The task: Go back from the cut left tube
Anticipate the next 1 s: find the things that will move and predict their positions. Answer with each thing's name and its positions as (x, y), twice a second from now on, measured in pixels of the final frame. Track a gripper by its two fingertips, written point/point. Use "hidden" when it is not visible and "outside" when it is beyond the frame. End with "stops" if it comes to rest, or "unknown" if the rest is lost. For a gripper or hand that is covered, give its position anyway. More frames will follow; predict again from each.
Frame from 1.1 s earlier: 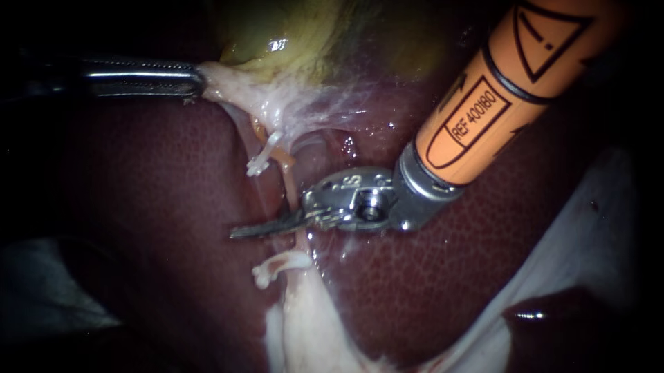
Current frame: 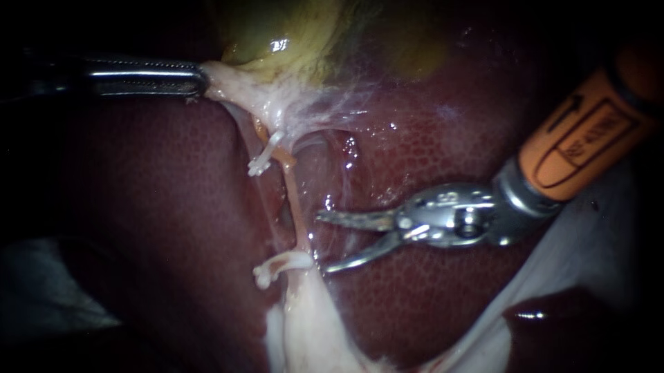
gallbladder with attached duct: (303, 64) (305, 66) (317, 73)
white surgical clip: (265, 154) (271, 158) (306, 175)
white surgical clip: (281, 266) (284, 269) (298, 282)
left gripper: (209, 73)/(205, 90) (216, 78)/(213, 96) (255, 105)/(252, 122)
right gripper: (315, 217)/(324, 270) (416, 169)/(419, 231) (431, 167)/(433, 229)

